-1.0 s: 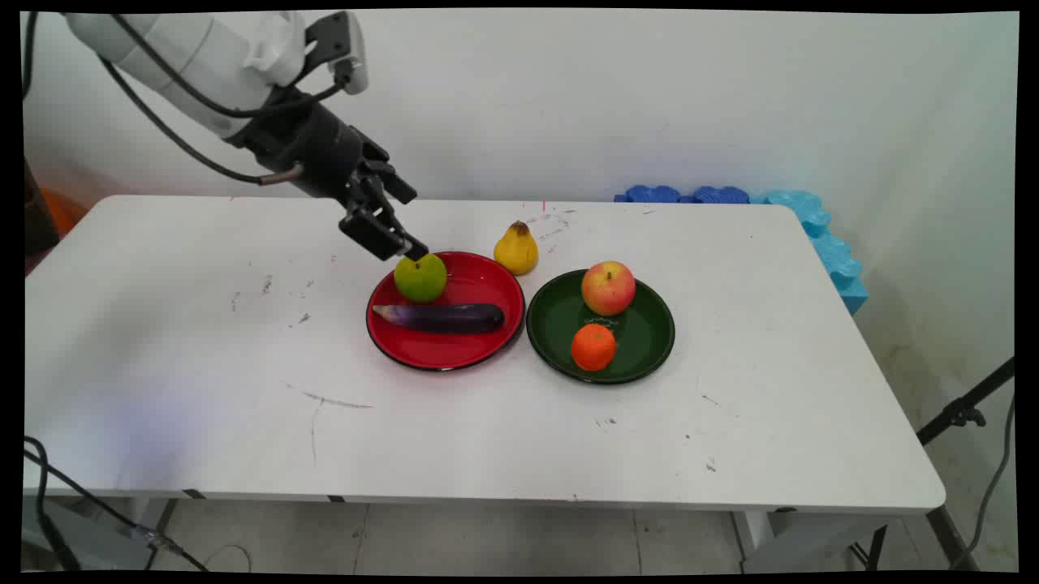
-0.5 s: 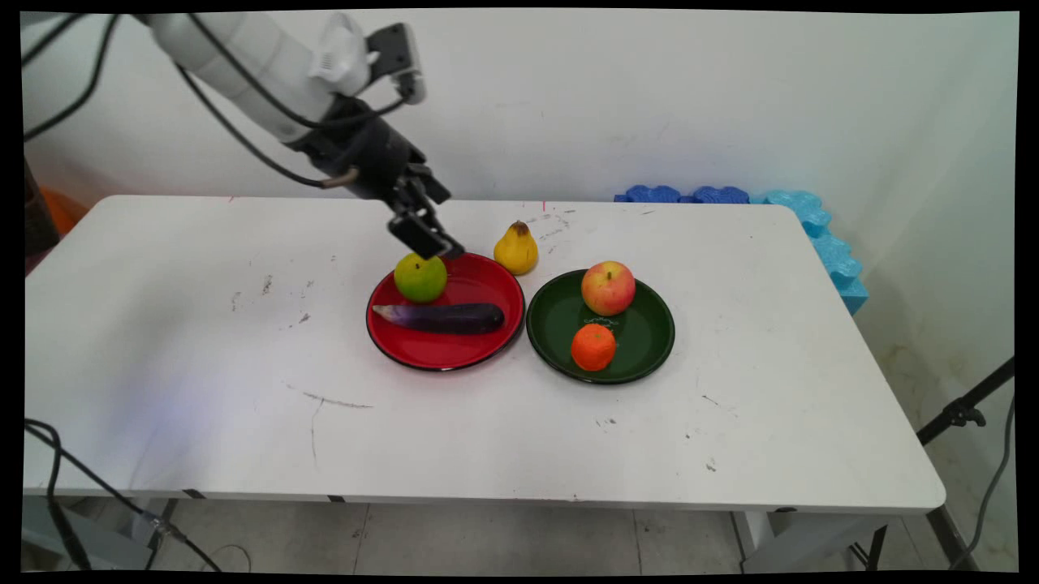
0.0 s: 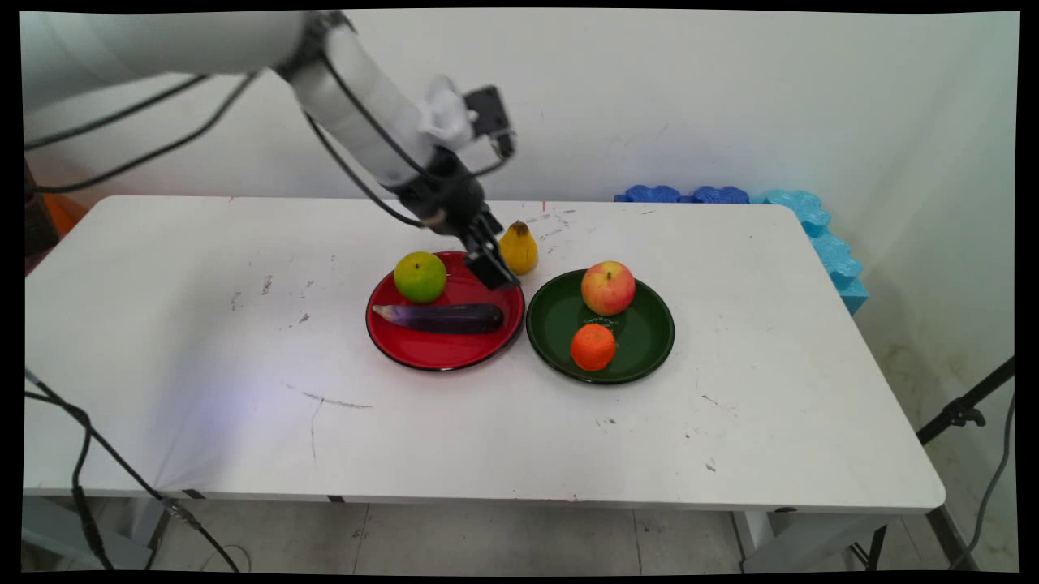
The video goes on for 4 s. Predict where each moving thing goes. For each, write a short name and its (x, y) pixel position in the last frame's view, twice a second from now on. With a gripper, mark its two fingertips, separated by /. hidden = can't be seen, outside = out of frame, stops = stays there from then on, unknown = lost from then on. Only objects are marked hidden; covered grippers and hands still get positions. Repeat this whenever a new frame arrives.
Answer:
orange: (593, 347) (593, 347) (593, 347) (593, 347) (594, 343) (586, 321) (564, 312) (529, 344) (498, 371)
robot gripper: (508, 286)/(498, 230) (554, 329)/(543, 276) (584, 355)/(575, 303) (598, 367)/(590, 319) (599, 357)/(594, 327) (592, 334)/(588, 307) (568, 325)/(565, 297) (533, 358)/(530, 328) (502, 386)/(500, 355)

